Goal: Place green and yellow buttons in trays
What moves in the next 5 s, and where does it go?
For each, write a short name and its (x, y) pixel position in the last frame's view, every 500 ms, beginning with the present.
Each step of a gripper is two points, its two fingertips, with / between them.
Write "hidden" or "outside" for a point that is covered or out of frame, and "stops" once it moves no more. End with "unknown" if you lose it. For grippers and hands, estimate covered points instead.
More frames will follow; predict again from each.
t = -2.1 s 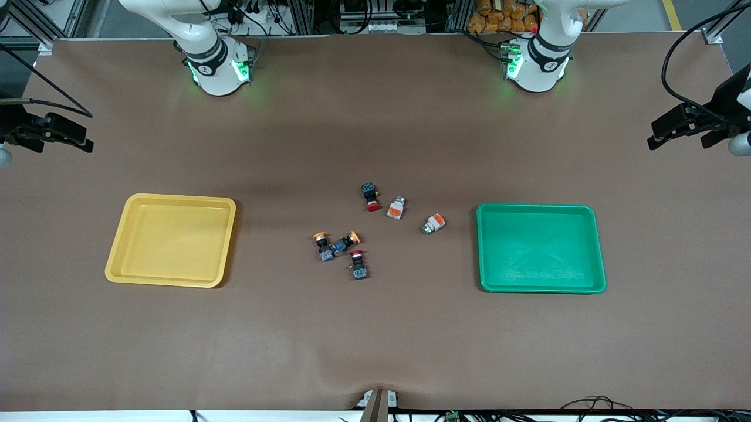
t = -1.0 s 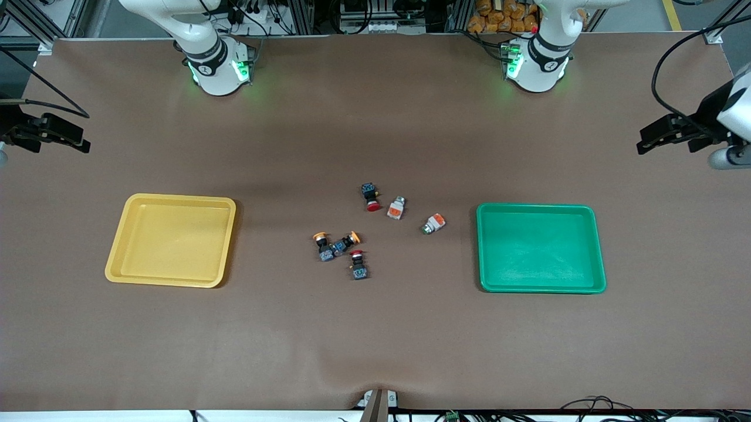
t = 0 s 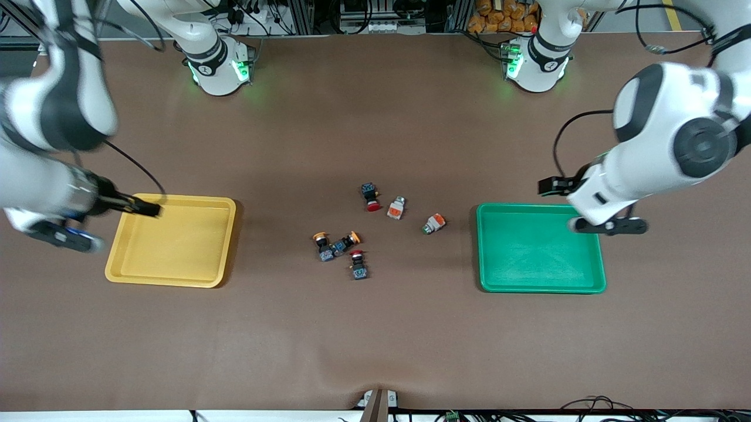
yellow-capped black button: (323, 246) (323, 246) (323, 246) (323, 246) (323, 246) (323, 246) (323, 246) (320, 245) (249, 246) (201, 250) (153, 254)
white and orange button: (434, 223) (434, 223) (434, 223) (434, 223) (434, 223) (434, 223) (434, 223) (433, 225) (436, 229) (467, 232) (498, 236)
robot's left gripper: (544, 194)/(584, 194) (503, 206)/(541, 209) (456, 213)/(491, 219) (429, 216)/(460, 228) (436, 218)/(464, 232) (429, 217)/(456, 232) (426, 219)/(453, 234) (428, 221)/(443, 230) (431, 225)/(443, 233) (490, 239)/(503, 246) (509, 236)/(523, 241)
robot's right gripper: (123, 201)/(159, 211) (200, 233)/(236, 232) (273, 249)/(305, 240) (293, 251)/(323, 241) (298, 250)/(327, 240) (303, 249)/(332, 239) (313, 248)/(329, 241) (314, 249)/(324, 245) (246, 251)/(258, 248) (162, 255)/(174, 250) (100, 250)/(111, 244)

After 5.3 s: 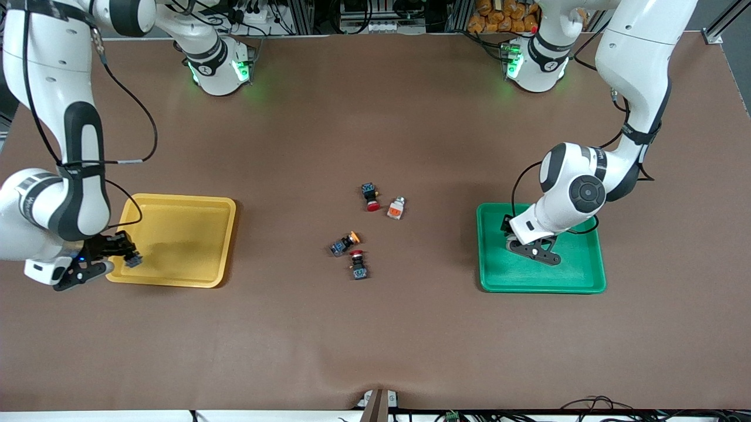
yellow-capped black button: (128, 256) (148, 246) hidden hidden hidden (148, 245) stops
yellow-capped black button: (345, 244) (345, 244) (345, 244) (345, 244) (345, 244) (345, 244) (345, 244) (345, 244) (325, 243) (301, 243) (259, 249)
robot's left gripper: (507, 235)/(525, 241) (500, 236)/(530, 246) (451, 228)/(482, 233) (409, 209)/(441, 212) (392, 187)/(422, 191) (388, 200)/(417, 205) (387, 206)/(412, 212) (393, 210)/(406, 213) (423, 224)/(437, 226) (495, 240)/(510, 243) (544, 247)/(559, 250)
robot's right gripper: (122, 252)/(133, 247) (119, 257)/(146, 244) (163, 257)/(192, 251) (207, 249)/(234, 258) (261, 250)/(281, 272) (296, 241)/(316, 262) (321, 238)/(341, 258) (326, 237)/(344, 253) (333, 242)/(341, 249) (293, 249)/(302, 255) (203, 258)/(213, 258)

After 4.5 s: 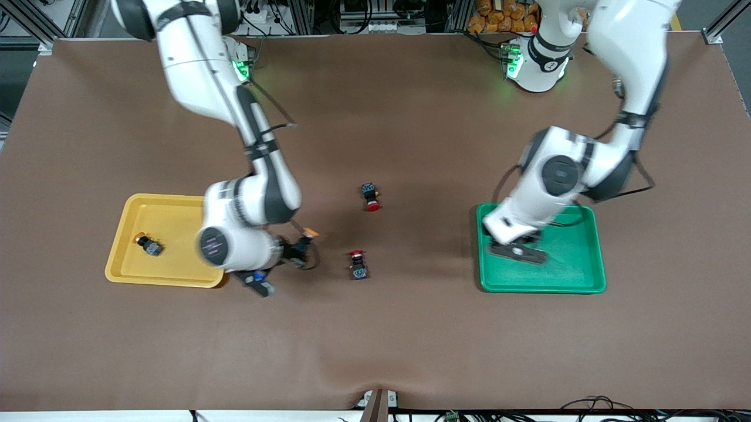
yellow-capped black button: (303, 243) (261, 249) (219, 255) (189, 259) stops
robot's left gripper: (493, 239)/(507, 242) (543, 247)/(558, 250) (563, 250)/(577, 252) (558, 248)/(572, 251) (553, 249)/(576, 253) (555, 255)/(588, 261) (574, 251)/(612, 257) (591, 250)/(632, 257) (600, 236)/(643, 241) (602, 212)/(646, 217) (633, 162)/(681, 166)
robot's right gripper: (295, 249)/(304, 255) (205, 258)/(215, 258) (168, 260)/(186, 258) (161, 260)/(188, 258) (161, 260)/(188, 258) (159, 260)/(186, 257) (150, 259)/(179, 255) (122, 235)/(155, 230) (134, 234)/(165, 232) (80, 199)/(119, 194) (56, 150)/(102, 148)

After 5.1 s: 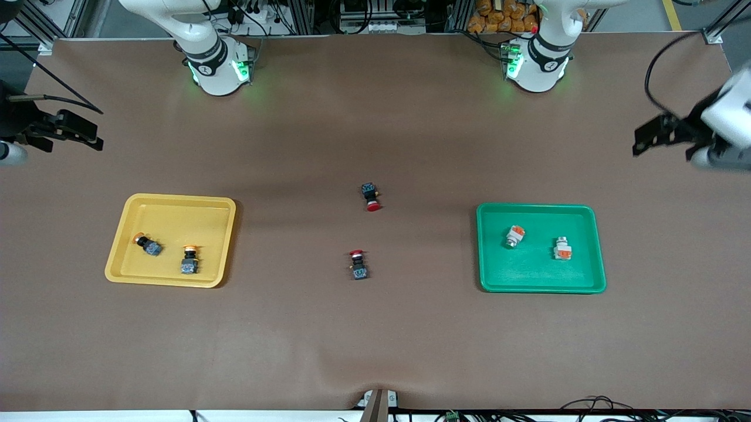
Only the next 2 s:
robot's left gripper: (635, 155)/(683, 159) (665, 133)/(715, 134) stops

